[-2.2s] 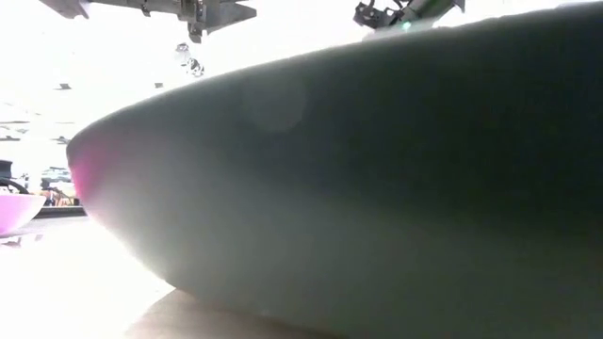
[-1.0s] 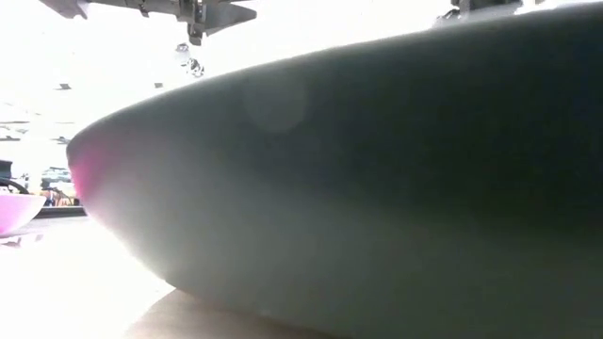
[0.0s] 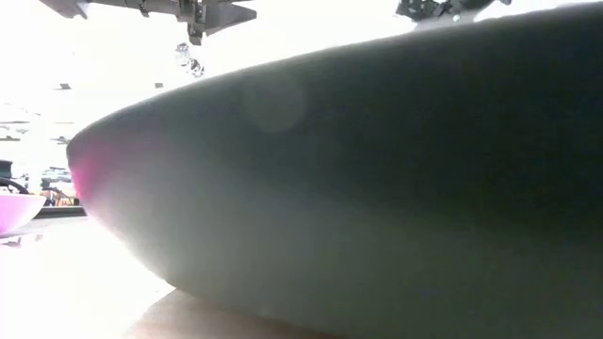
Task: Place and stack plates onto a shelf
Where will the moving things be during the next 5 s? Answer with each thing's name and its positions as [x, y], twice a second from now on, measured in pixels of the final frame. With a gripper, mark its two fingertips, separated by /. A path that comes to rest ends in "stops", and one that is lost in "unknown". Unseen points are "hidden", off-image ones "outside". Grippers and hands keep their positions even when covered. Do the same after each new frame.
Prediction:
robot's left gripper: [257, 11]/outside [257, 11]/outside [257, 11]/outside [260, 15]/outside [268, 29]/[273, 14] stops
robot's right gripper: [389, 91]/[387, 90] [385, 108]/[384, 108] [384, 107]/[384, 107] [368, 91]/[368, 91] [335, 97]/[337, 98] [329, 112]/[331, 112] [331, 104]/[332, 105] stops

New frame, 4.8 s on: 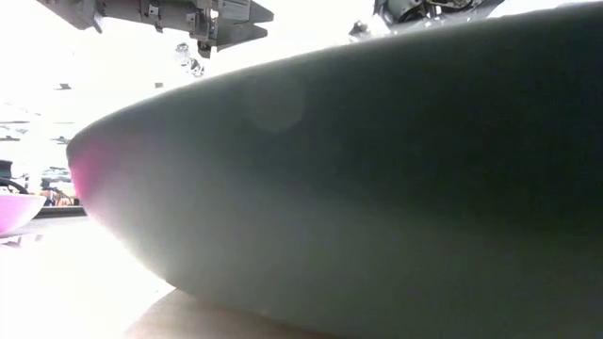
robot's left gripper: [268, 30]/[273, 14] [268, 30]/[273, 14] [268, 30]/[273, 14] [268, 30]/[273, 14] [268, 30]/[273, 14] [268, 35]/[272, 20] [278, 23]/[279, 7] [308, 59]/[304, 37] [301, 139]/[292, 101] [325, 169]/[329, 141] [308, 227]/[312, 208]
robot's right gripper: [331, 102]/[333, 103] [333, 105]/[333, 105] [336, 97]/[336, 97] [347, 50]/[347, 50] [369, 87]/[369, 86] [376, 92]/[375, 92] [398, 82]/[392, 84] [430, 77]/[424, 81] [442, 54]/[436, 60] stops

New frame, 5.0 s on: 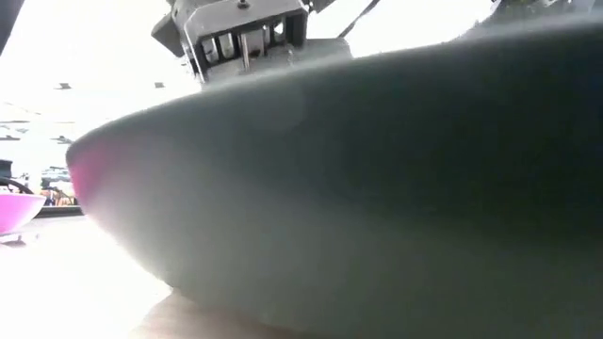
dark green plate: [384, 186] [333, 146] [282, 106] [256, 109] [253, 124] stops
robot's left gripper: [308, 227]/[312, 208] [310, 181]/[310, 181] [257, 67]/[257, 67] [226, 108]/[226, 107] [228, 126]/[229, 125] [225, 127]/[230, 125] [229, 93]/[236, 88] [260, 2]/outside [254, 12]/outside stops
robot's right gripper: [442, 57]/[435, 63] [440, 59]/[434, 64] [440, 59]/[434, 64] [440, 58]/[434, 63] [440, 59]/[434, 64] [440, 59]/[434, 64] [444, 59]/[437, 64] [471, 75]/[458, 83] outside/[573, 151] outside outside

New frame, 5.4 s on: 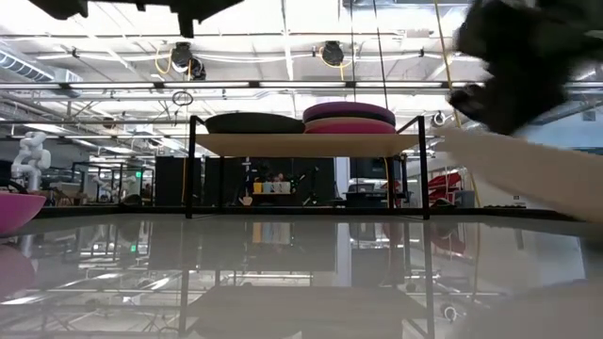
beige plate: [551, 177] [299, 34] [284, 63] [268, 93] [256, 117] stops
pink plate: [15, 212] [15, 212] [15, 212] [15, 212] [15, 212] [15, 212] [15, 212] [21, 216] [72, 132] [132, 108] [190, 104]
robot's left gripper: outside outside outside outside [225, 23]/[225, 8] [150, 141]/[134, 128] [67, 201]/[31, 192] [37, 232]/[17, 232] [129, 164]/[129, 164] [248, 61]/[248, 61] [248, 59]/[248, 59]
robot's right gripper: [493, 165]/[493, 165] [331, 50]/[331, 50] [297, 89]/[297, 89] [293, 103]/[295, 105] [308, 44]/[310, 52] [376, 20]/[371, 30] [411, 44]/[404, 54] [409, 51]/[404, 60] [416, 45]/[410, 55] [421, 64]/[417, 72] [421, 69]/[417, 76]

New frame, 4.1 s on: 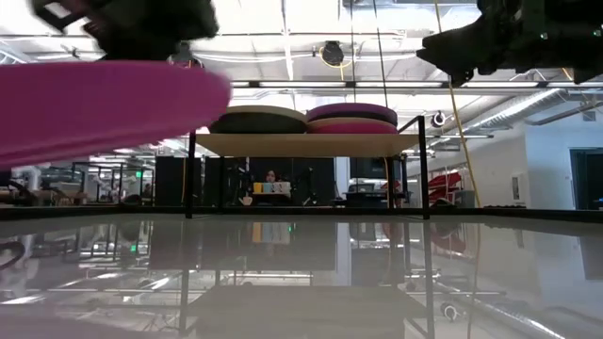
pink plate: [85, 111] [143, 107] [202, 103] [260, 99] [258, 106] hidden hidden hidden hidden hidden hidden
robot's left gripper: [162, 134]/[162, 134] [250, 58]/[250, 58] [246, 68]/[246, 68] [238, 104]/[238, 104] [237, 111]/[238, 110] [234, 113]/[238, 110] [233, 73]/[237, 68] [224, 40]/[227, 34] [210, 37]/[212, 31] [196, 53]/[196, 46] [178, 72]/[178, 65]
robot's right gripper: [420, 49]/[414, 58] [421, 65]/[417, 72] [420, 71]/[417, 77] [419, 73]/[417, 79] [420, 76]/[417, 82] [420, 76]/[417, 82] [422, 80]/[419, 87] [441, 66]/[437, 74] [454, 63]/[449, 72] [454, 62]/[450, 70] [463, 64]/[458, 71]

